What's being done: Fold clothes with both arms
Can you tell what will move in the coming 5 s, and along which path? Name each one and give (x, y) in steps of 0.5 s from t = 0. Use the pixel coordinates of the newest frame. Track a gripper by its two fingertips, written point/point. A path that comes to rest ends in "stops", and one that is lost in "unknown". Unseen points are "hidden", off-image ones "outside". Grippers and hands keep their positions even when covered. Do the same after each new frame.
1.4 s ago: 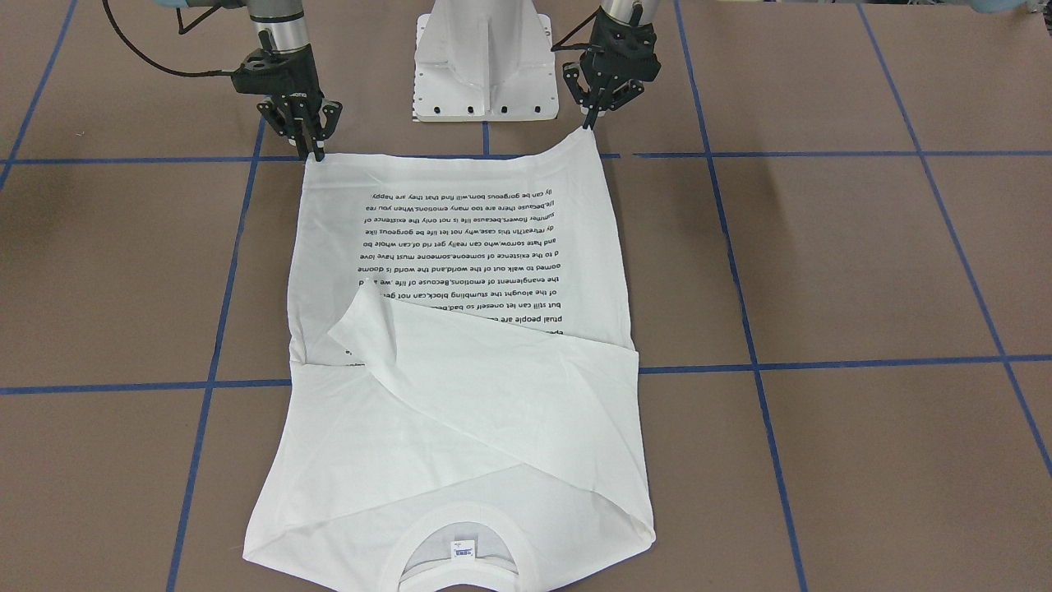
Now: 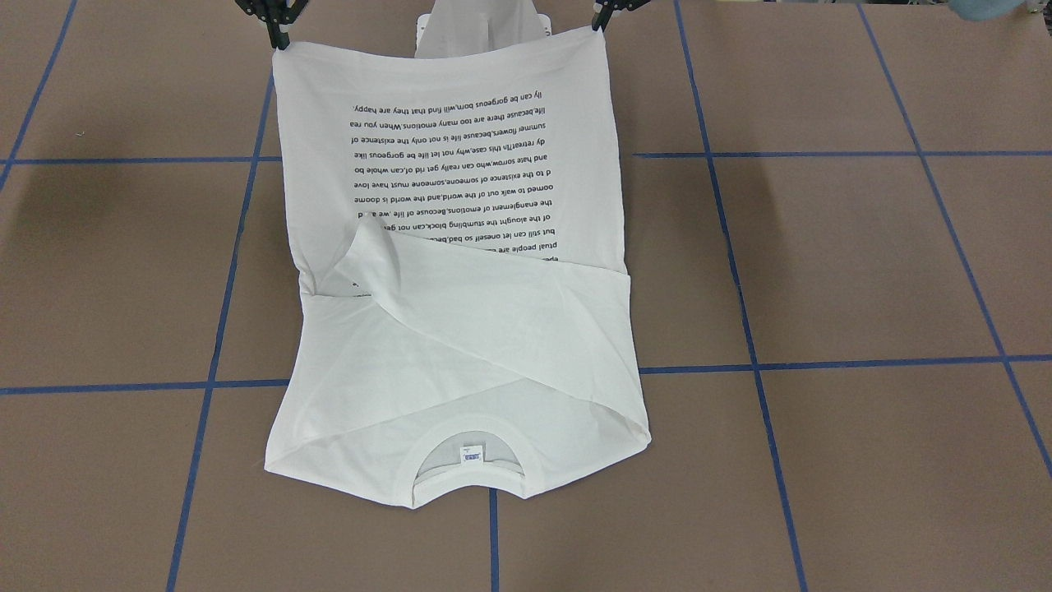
white printed T-shirt: (457, 273) (460, 300) (462, 328) (465, 347) (467, 357) (470, 366) stops
robot's left gripper: (596, 31)/(595, 31) (603, 52)/(602, 51) (631, 149)/(630, 149) (638, 267)/(637, 267) (640, 357)/(639, 357) (650, 403)/(649, 403) (660, 412)/(651, 412) (693, 371)/(639, 359) (690, 294)/(635, 281) (648, 272)/(608, 262) (621, 267)/(604, 263)
robot's right gripper: (284, 50)/(282, 50) (277, 72)/(276, 72) (243, 171)/(241, 171) (249, 290)/(247, 289) (284, 354)/(282, 353) (288, 365)/(286, 364) (301, 386)/(276, 379) (271, 391)/(203, 377) (263, 383)/(190, 371) stops

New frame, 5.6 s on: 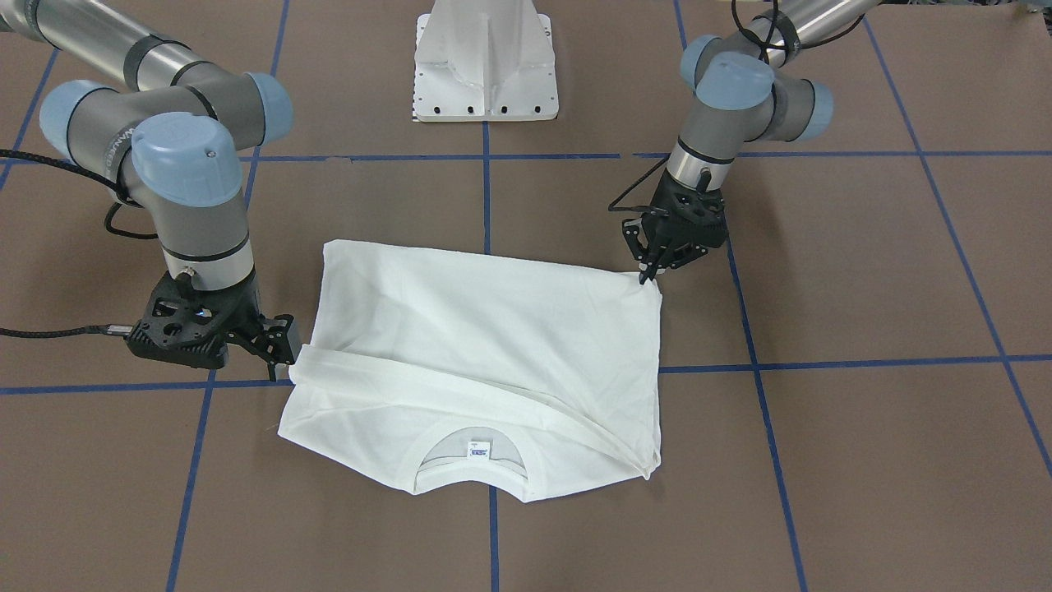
white printed T-shirt: (480, 370) (547, 393) (605, 416) (645, 441) (648, 442) (648, 442) (648, 442) (648, 442) (612, 420) (565, 389) (517, 358)
robot's left gripper: (643, 283)/(642, 283) (749, 356)/(748, 356) (796, 481)/(795, 481) (868, 522)/(830, 512) (874, 483)/(797, 460) (859, 468)/(784, 448) (844, 461)/(771, 440) (847, 456)/(775, 436) (850, 454)/(778, 434) (842, 451)/(771, 431) (823, 442)/(755, 420)
robot's right gripper: (273, 377)/(201, 364) (311, 356)/(242, 344) (338, 337)/(271, 325) (381, 320)/(320, 304) (462, 343)/(415, 314) (504, 354)/(462, 326) (505, 340)/(472, 319) (494, 339)/(467, 322) (485, 331)/(482, 330) (448, 304)/(445, 302) (392, 218)/(390, 217)

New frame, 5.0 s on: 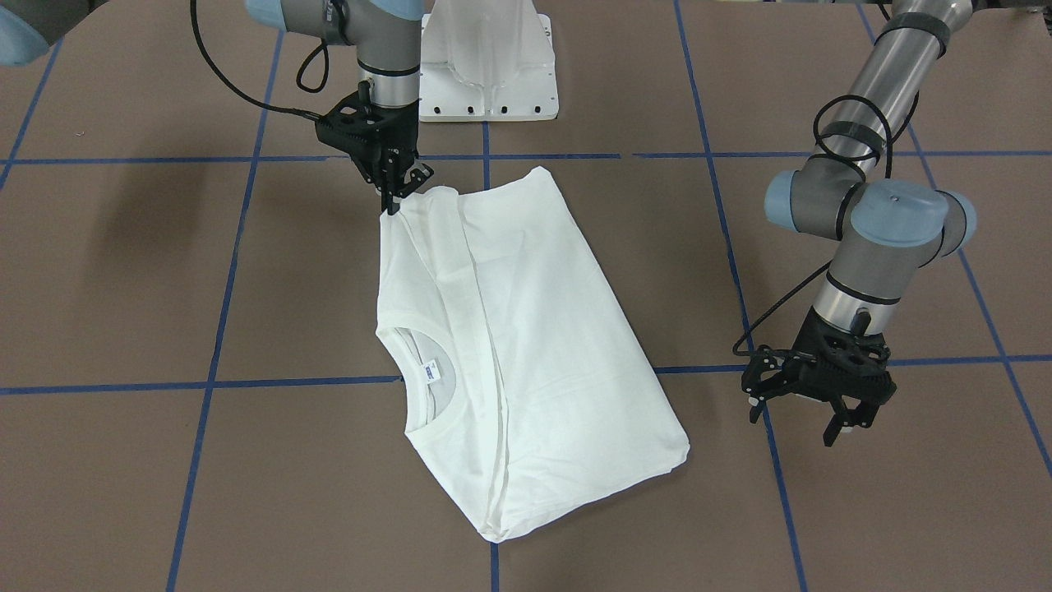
white printed T-shirt: (515, 357) (504, 339) stops
robot's left gripper: (822, 442)/(754, 420) (787, 419)/(723, 394) (772, 407)/(709, 381) (775, 399)/(713, 373) (782, 388)/(720, 362) stops
robot's right gripper: (392, 215)/(390, 214) (402, 186)/(384, 179) (410, 232)/(355, 214) (468, 302)/(411, 277) (495, 345)/(442, 318) (485, 348)/(433, 321) (467, 340)/(416, 315) (419, 338)/(367, 315) (350, 315)/(290, 295) (426, 260)/(363, 244) (482, 254)/(426, 240)

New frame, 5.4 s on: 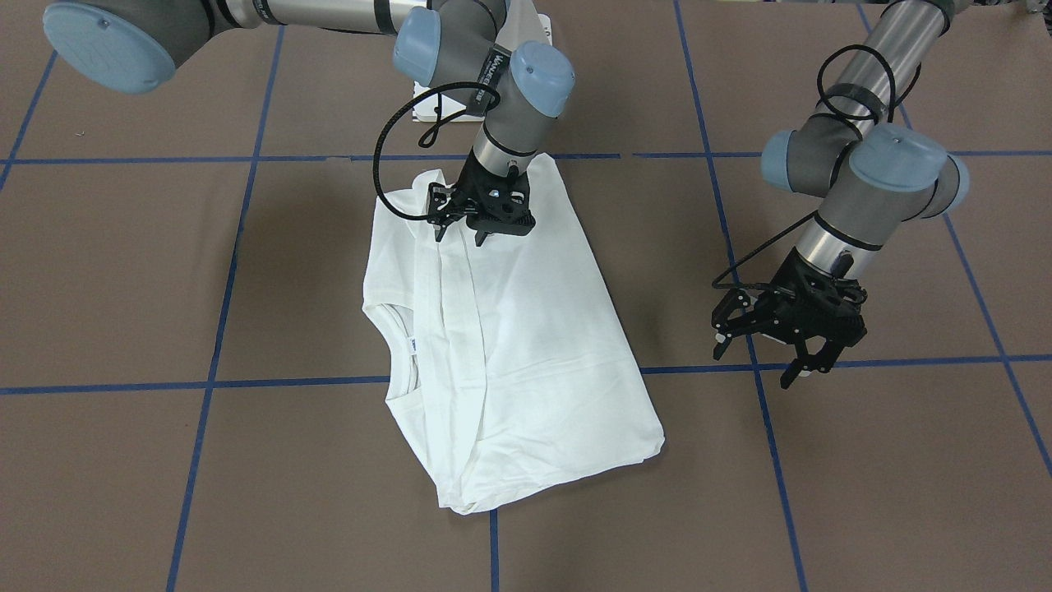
robot's left gripper: (779, 384)/(717, 358) (779, 384)/(717, 357) (778, 384)/(717, 357) (777, 383)/(716, 357) (777, 383)/(716, 356) (777, 383)/(716, 356) (777, 383)/(716, 356) (776, 383)/(715, 356) (775, 383)/(714, 356) (766, 374)/(706, 346) (694, 283)/(633, 258)
robot's right gripper: (476, 243)/(438, 239) (469, 231)/(439, 229) (460, 230)/(434, 228) (447, 229)/(445, 229) (454, 227)/(446, 226) (466, 222)/(438, 220) (455, 224)/(440, 223) (433, 225)/(433, 225) (365, 215)/(364, 215) (383, 226)/(348, 221) (390, 216)/(326, 217)

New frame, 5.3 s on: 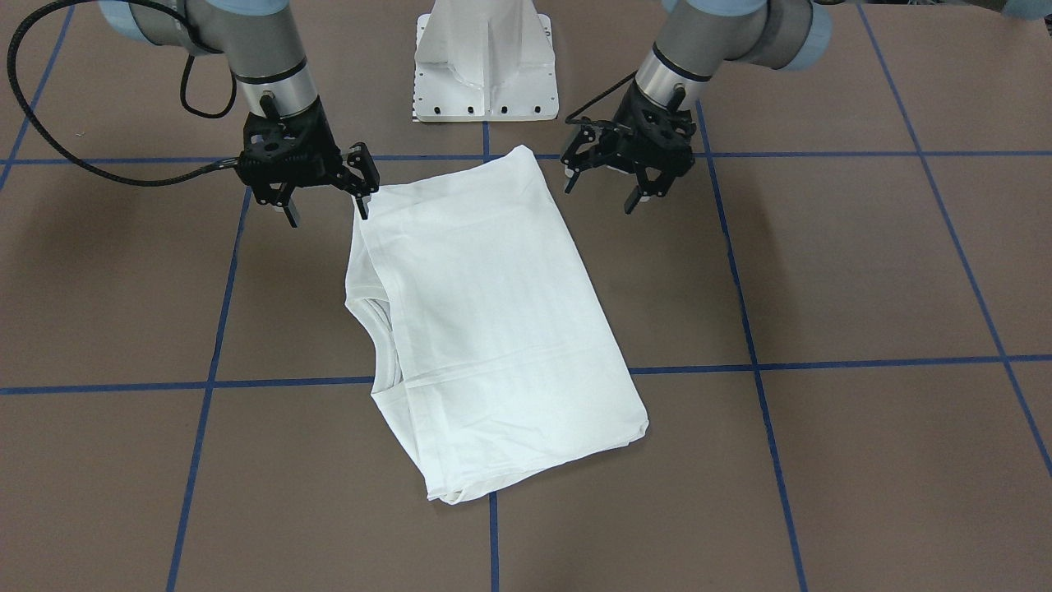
robot's left gripper: (627, 213)/(571, 193) (576, 157)/(528, 150) (549, 156)/(518, 153) (541, 155)/(510, 152) (541, 157)/(511, 154) (540, 159)/(512, 156) (535, 160)/(512, 158) (528, 162)/(515, 161) (525, 162)/(525, 162) (558, 154)/(558, 154) (566, 153)/(566, 153)
robot's right gripper: (364, 218)/(301, 225) (322, 226)/(261, 235) (319, 228)/(258, 238) (320, 230)/(259, 239) (320, 231)/(259, 240) (319, 232)/(259, 240) (319, 232)/(258, 240) (318, 232)/(258, 240) (319, 232)/(260, 237) (350, 223)/(299, 218) (384, 200)/(339, 189)

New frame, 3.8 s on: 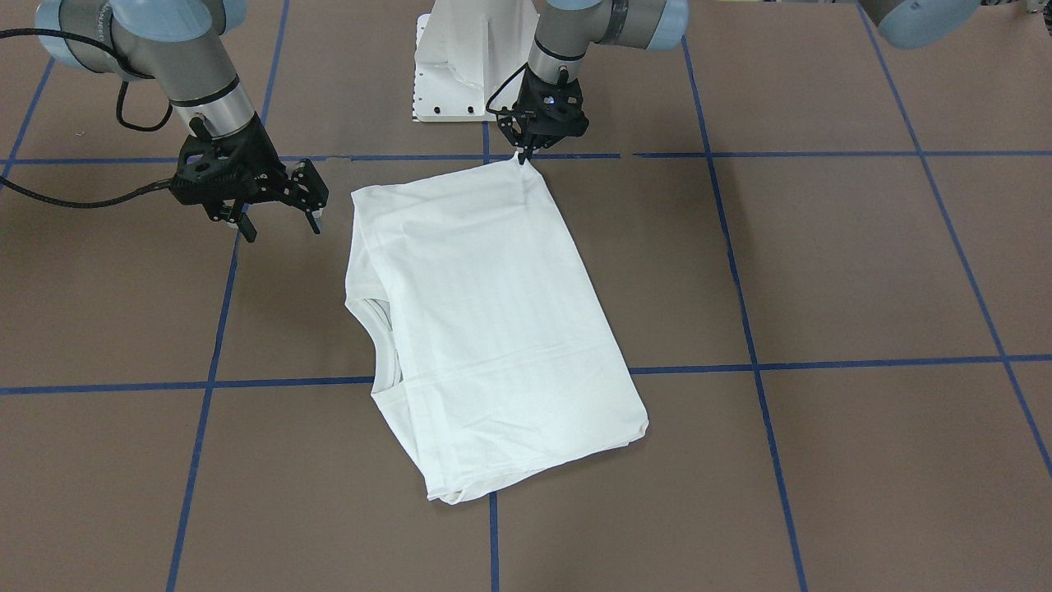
white printed T-shirt: (485, 329) (490, 326) (495, 324) (498, 322) (498, 322) (498, 322) (498, 322) (498, 321) (497, 318) (491, 287) (485, 253)
robot's left gripper: (523, 162)/(522, 162) (542, 157)/(542, 157) (564, 153)/(564, 153) (566, 152)/(565, 152) (563, 149)/(562, 149) (562, 148)/(561, 148) (562, 148)/(562, 148) (562, 148)/(561, 148) (560, 147)/(560, 147) (557, 123)/(556, 122) (559, 61)/(559, 61)
robot's right gripper: (318, 232)/(257, 240) (333, 229)/(278, 227) (367, 211)/(319, 203) (406, 191)/(364, 178) (408, 196)/(372, 180) (409, 196)/(375, 179) (415, 201)/(388, 187) (406, 200)/(389, 191) (395, 185)/(393, 183) (390, 155)/(388, 154) (377, 91)/(374, 90)

